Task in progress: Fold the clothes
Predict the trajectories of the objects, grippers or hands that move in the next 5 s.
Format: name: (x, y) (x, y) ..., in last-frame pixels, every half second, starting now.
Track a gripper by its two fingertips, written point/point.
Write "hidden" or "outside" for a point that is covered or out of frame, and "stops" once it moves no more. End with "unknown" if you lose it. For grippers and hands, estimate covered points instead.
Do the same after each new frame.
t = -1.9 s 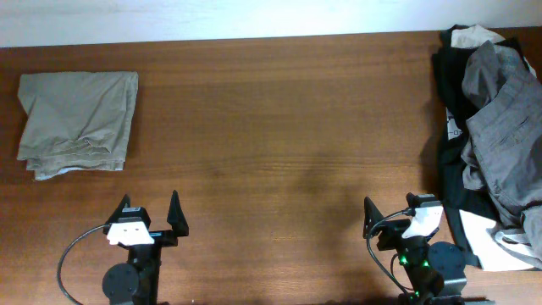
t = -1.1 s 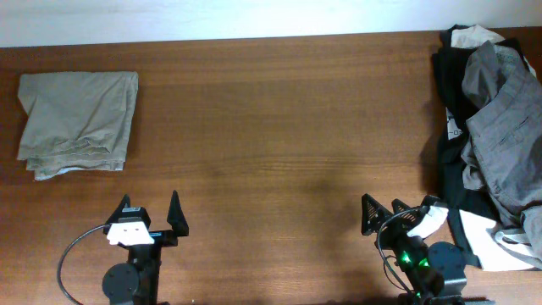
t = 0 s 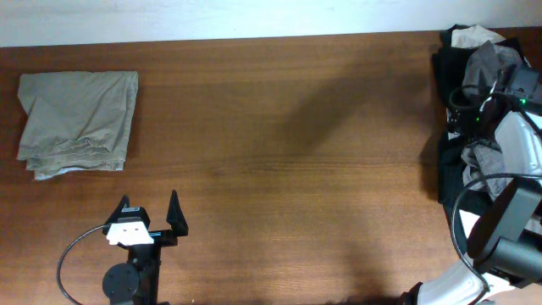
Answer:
grey shorts: (508, 140) (508, 140) (455, 144) (347, 155) (254, 165) (268, 160) (281, 155) (289, 154) (303, 154) (307, 157) (308, 158)
robot's left gripper: (130, 195)/(174, 192) (130, 195)/(174, 192) (130, 195)/(174, 192) (130, 195)/(174, 192) (129, 195)/(174, 192) (129, 195)/(174, 192) (129, 195)/(174, 192) (129, 195)/(174, 192) (129, 195)/(174, 192) (129, 195)/(174, 192) (158, 179)/(200, 190)
robot's right gripper: (456, 124)/(495, 139) (489, 131)/(489, 132) (466, 25)/(467, 25) (226, 79)/(234, 72) (371, 121)/(412, 135) (370, 94)/(370, 94) (388, 109)/(432, 125) (359, 203)/(367, 208) (391, 181)/(436, 200) (375, 192)/(375, 192) (380, 224)/(380, 224)

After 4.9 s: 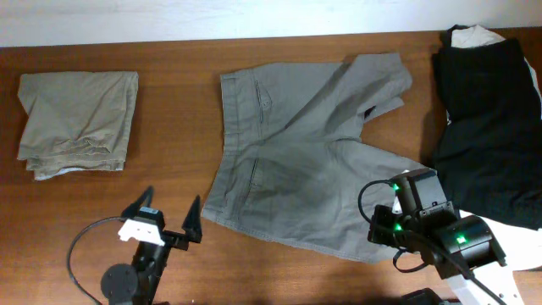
grey shorts: (308, 158) (308, 158) (308, 158) (292, 158) (271, 158) stops
robot's left gripper: (154, 187)/(197, 196) (215, 133)/(252, 150) (249, 144)/(249, 144) (242, 142)/(242, 142) (207, 141)/(207, 141) (207, 141)/(207, 141) stops
robot's right gripper: (376, 225)/(376, 225) (382, 223)/(382, 223) (383, 222)/(383, 223) (384, 222)/(384, 222) (358, 79)/(375, 87) (336, 56)/(337, 56) (380, 80)/(407, 87) (336, 70)/(357, 71) (358, 85)/(378, 93) (346, 63)/(346, 63) (338, 61)/(338, 61)

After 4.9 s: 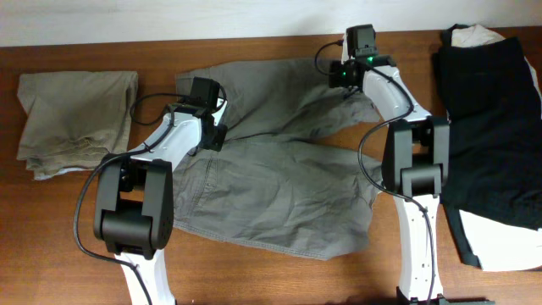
robot's left gripper: (209, 138)/(209, 138) (210, 137)/(210, 137) (211, 135)/(211, 135) (211, 135)/(211, 135) (208, 135)/(208, 135) (205, 206)/(205, 206) (205, 209)/(205, 209) (205, 206)/(205, 206) (206, 206)/(206, 206) (206, 205)/(206, 205) (159, 203)/(173, 199)
robot's right gripper: (340, 75)/(340, 75) (405, 33)/(406, 33) (388, 200)/(388, 200) (356, 172)/(356, 173) (372, 163)/(413, 173) (356, 211)/(388, 221) (357, 205)/(386, 214) (359, 179)/(378, 186) (351, 221)/(368, 225) (370, 205)/(379, 208) (363, 235)/(380, 244)

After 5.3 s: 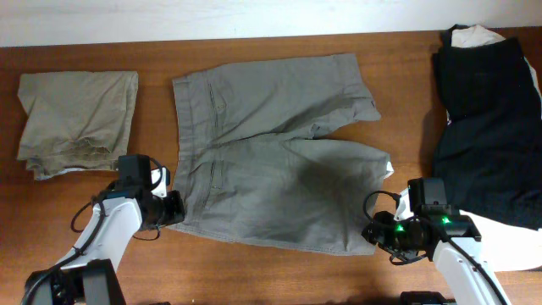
grey shorts: (276, 154) (276, 154) (277, 154) (278, 153) (278, 153) (277, 154) (275, 154) (269, 142) (263, 136) (258, 142) (262, 150)
robot's left gripper: (170, 215)/(184, 212) (167, 213)/(178, 211) (172, 208)/(174, 208) (177, 205)/(177, 205) (178, 204)/(178, 204) (177, 196)/(177, 196) (149, 183)/(149, 183) (138, 139)/(138, 139) (133, 116)/(147, 111) (159, 130)/(159, 130) (180, 154)/(180, 154)
robot's right gripper: (363, 233)/(379, 242) (366, 222)/(384, 232) (366, 225)/(384, 235) (365, 232)/(385, 242) (357, 232)/(380, 243) (363, 209)/(363, 209) (393, 180)/(393, 180) (352, 68)/(352, 68) (338, 48)/(363, 48) (347, 82)/(347, 82) (334, 130)/(334, 130)

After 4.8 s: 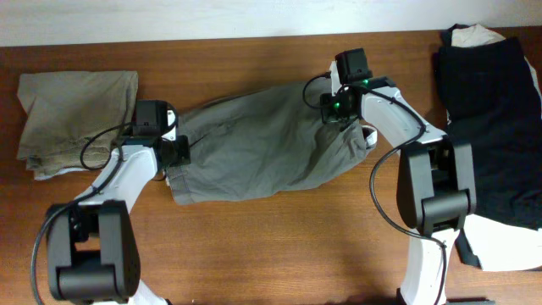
grey shorts: (258, 142) (268, 162) (271, 169) (271, 169) (275, 159) (283, 141) (279, 143) (271, 145) (339, 130) (311, 138) (307, 142)
robot's left gripper: (176, 152)/(176, 152) (187, 148)/(187, 148) (192, 132)/(192, 132) (196, 146)/(196, 146) (197, 146)/(197, 146) (200, 151)/(200, 151) (200, 150)/(200, 150) (200, 150)/(200, 150) (169, 109)/(169, 109) (174, 119)/(174, 119) (219, 131)/(241, 134)
robot's right gripper: (330, 109)/(330, 109) (340, 160)/(340, 160) (363, 166)/(367, 166) (354, 139)/(373, 145) (346, 117)/(346, 117) (347, 61)/(347, 61) (374, 94)/(406, 103) (314, 124)/(334, 127) (376, 91)/(376, 91) (245, 131)/(275, 123) (308, 123)/(308, 123)

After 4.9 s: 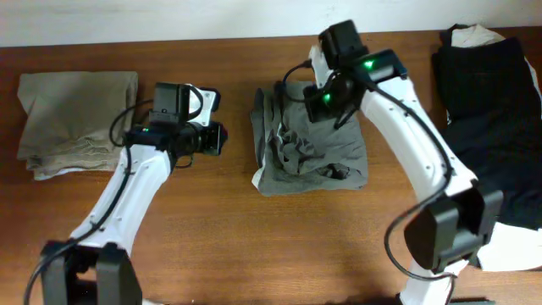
grey shorts: (309, 141) (299, 145) (288, 150) (208, 129) (111, 102) (61, 95) (77, 118) (72, 124) stops
robot's left gripper: (215, 133)/(224, 134) (222, 128)/(245, 132) (240, 146)/(265, 151) (255, 149)/(276, 154) (197, 69)/(198, 69) (6, 59)/(7, 58) (69, 149)/(74, 115) (40, 146)/(78, 112) (222, 135)/(263, 149) stops
robot's right gripper: (314, 108)/(314, 108) (266, 148)/(266, 148) (339, 126)/(339, 126) (301, 156)/(301, 156) (346, 114)/(346, 114) (350, 117)/(350, 117) (350, 117)/(350, 117) (379, 152)/(379, 152) (386, 236)/(435, 227) (350, 205)/(390, 183) (347, 204)/(386, 180)

